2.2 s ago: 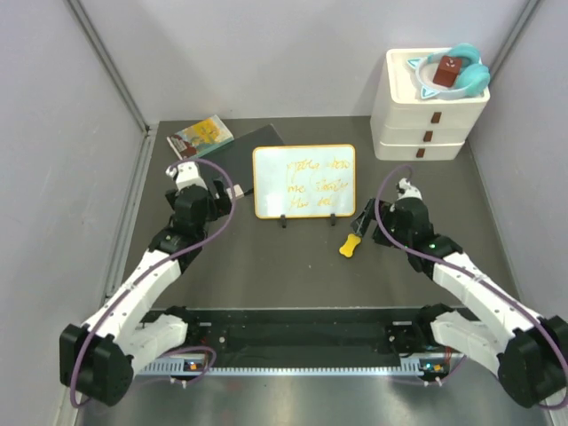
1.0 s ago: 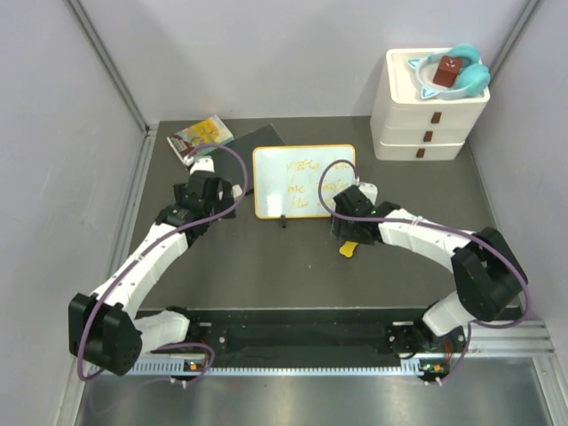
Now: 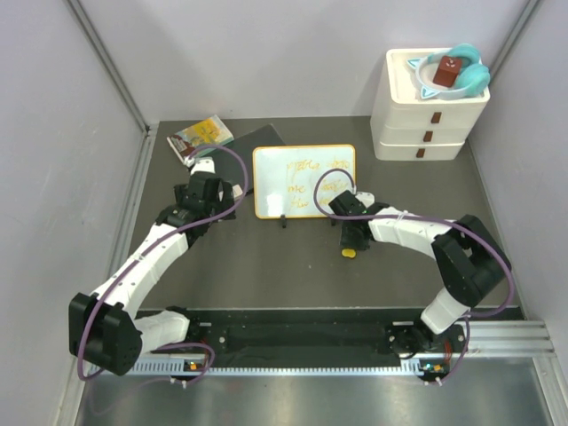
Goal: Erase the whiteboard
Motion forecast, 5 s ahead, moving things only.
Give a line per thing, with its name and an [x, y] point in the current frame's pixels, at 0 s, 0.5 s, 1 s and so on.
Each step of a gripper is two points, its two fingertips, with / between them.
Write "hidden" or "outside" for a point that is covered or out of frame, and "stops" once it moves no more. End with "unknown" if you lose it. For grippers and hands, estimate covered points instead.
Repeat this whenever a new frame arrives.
yellow bone-shaped eraser: [350, 246] [352, 240] [354, 227] [347, 219] [340, 209] [334, 199] [329, 190] [312, 185] [290, 192] [301, 195] [304, 199]
robot's left gripper: [195, 212]/[226, 209] [212, 215]/[241, 213] [243, 220]/[264, 217] [253, 211]/[267, 208] [267, 208]/[275, 208] [276, 211]/[277, 211] [277, 214]/[277, 214] [275, 214]/[276, 214] stops
robot's right gripper: [346, 246]/[352, 247] [351, 233]/[357, 234] [351, 223]/[358, 224] [340, 217]/[346, 216] [338, 207]/[345, 207] [331, 200]/[338, 199] [327, 194]/[333, 193] [319, 182]/[325, 181] [276, 194]/[282, 191] [309, 191]/[315, 191] [292, 203]/[298, 201]

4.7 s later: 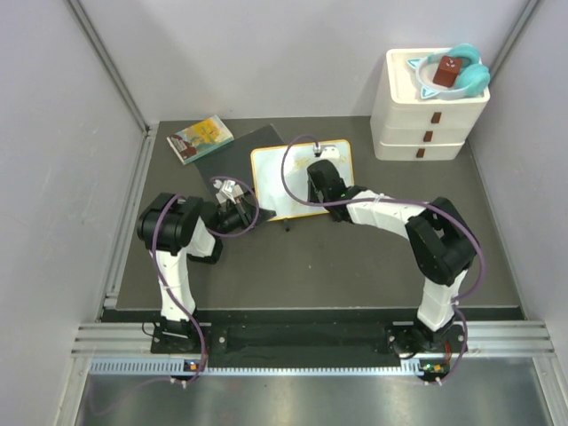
yellow bone-shaped eraser: [315, 193] [297, 203] [315, 187] [340, 172] [316, 189] [321, 184] [321, 180] [308, 183] [294, 188] [299, 193] [290, 204]
robot's right gripper: [311, 191]/[317, 190] [289, 205]/[295, 203] [311, 190]/[317, 190] [351, 181]/[357, 182] [336, 199]/[342, 198] [340, 196]/[346, 196] [332, 189]/[338, 188] [314, 178]/[320, 177] [292, 190]/[298, 189] [321, 183]/[328, 183] [286, 205]/[292, 203]

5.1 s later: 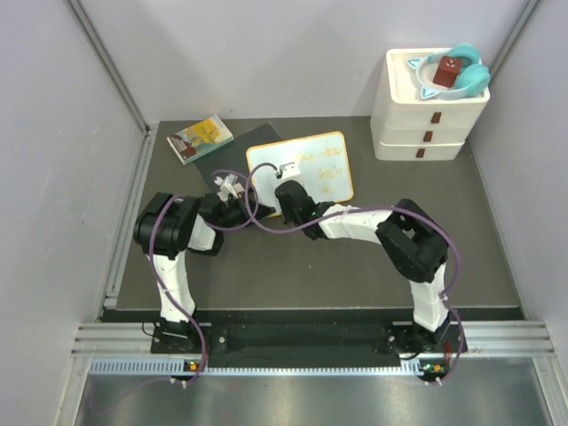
yellow bone-shaped eraser: [286, 207] [308, 187] [324, 180] [321, 180] [323, 169] [341, 176] [334, 177] [321, 175] [333, 182] [310, 171] [319, 156]
robot's right gripper: [287, 204]/[293, 202] [321, 173]/[327, 173] [333, 177]/[339, 177] [322, 187]/[329, 187] [322, 182]/[328, 181] [341, 183]/[347, 184] [331, 181]/[337, 182] [314, 176]/[319, 176] [331, 182]/[337, 182] [301, 177]/[307, 176] [315, 158]/[321, 158]

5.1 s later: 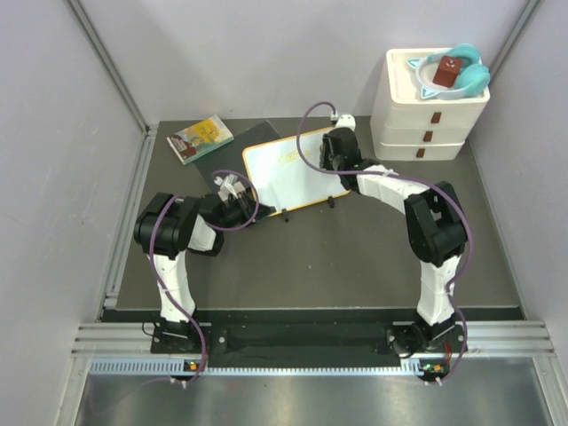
yellow bone-shaped eraser: [326, 153] [328, 166] [318, 165] [335, 155] [329, 147] [297, 157] [263, 171] [295, 147] [294, 149] [273, 153] [317, 139]
robot's right gripper: [324, 156]/[330, 156] [327, 168]/[333, 168] [315, 170]/[321, 169] [337, 161]/[343, 161] [329, 150]/[335, 150] [283, 159]/[289, 158] [263, 177]/[269, 175] [303, 145]/[309, 144] [296, 152]/[302, 151] [266, 165]/[272, 163] [324, 142]/[330, 142]

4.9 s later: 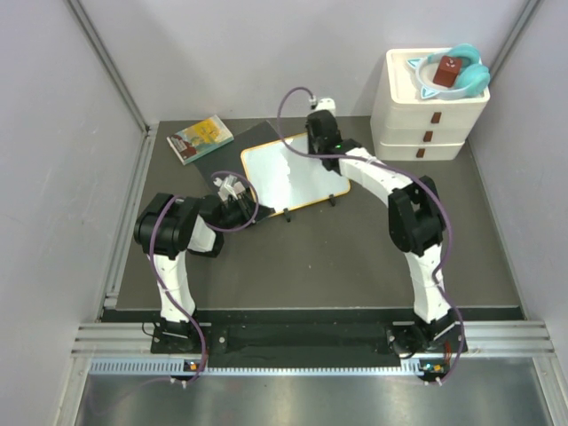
yellow bone-shaped eraser: [313, 138] [335, 140] [330, 149] [329, 148] [321, 146] [325, 147] [329, 154] [321, 135] [308, 127] [300, 135] [326, 128]
robot's right gripper: [313, 144]/[319, 144] [337, 144]/[343, 144] [335, 164]/[341, 164] [327, 160]/[333, 159] [318, 148]/[323, 147] [326, 147]/[332, 146] [330, 162]/[335, 161] [320, 135]/[326, 134] [300, 131]/[306, 130] [296, 138]/[302, 136] [327, 130]/[333, 129]

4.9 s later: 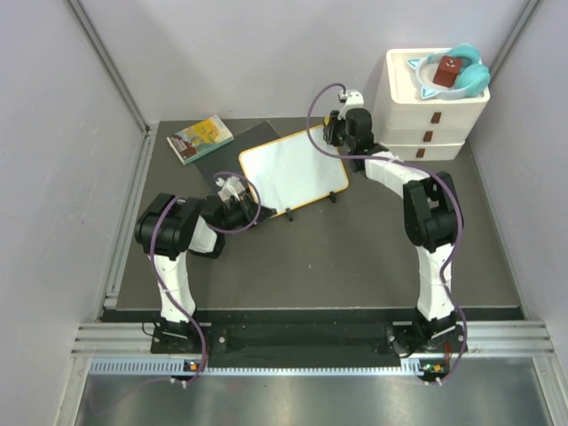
yellow bone-shaped eraser: [328, 127] [318, 135] [273, 147] [298, 149] [299, 175] [307, 197] [318, 214] [322, 226] [326, 232] stops
robot's left gripper: [274, 212]/[275, 212] [274, 213]/[275, 212] [274, 213]/[275, 213] [274, 213]/[275, 213] [274, 213]/[275, 213] [274, 213]/[275, 213] [274, 214]/[275, 213] [273, 215]/[275, 215] [273, 220]/[276, 219] [273, 219]/[279, 218] [256, 228]/[269, 223]
robot's right gripper: [327, 129]/[332, 129] [315, 137]/[321, 136] [270, 151]/[275, 148] [297, 152]/[303, 150] [298, 183]/[304, 181] [303, 195]/[309, 194] [318, 215]/[323, 214] [324, 234]/[330, 233] [316, 234]/[334, 232] [314, 234]/[335, 232] [318, 239]/[345, 236]

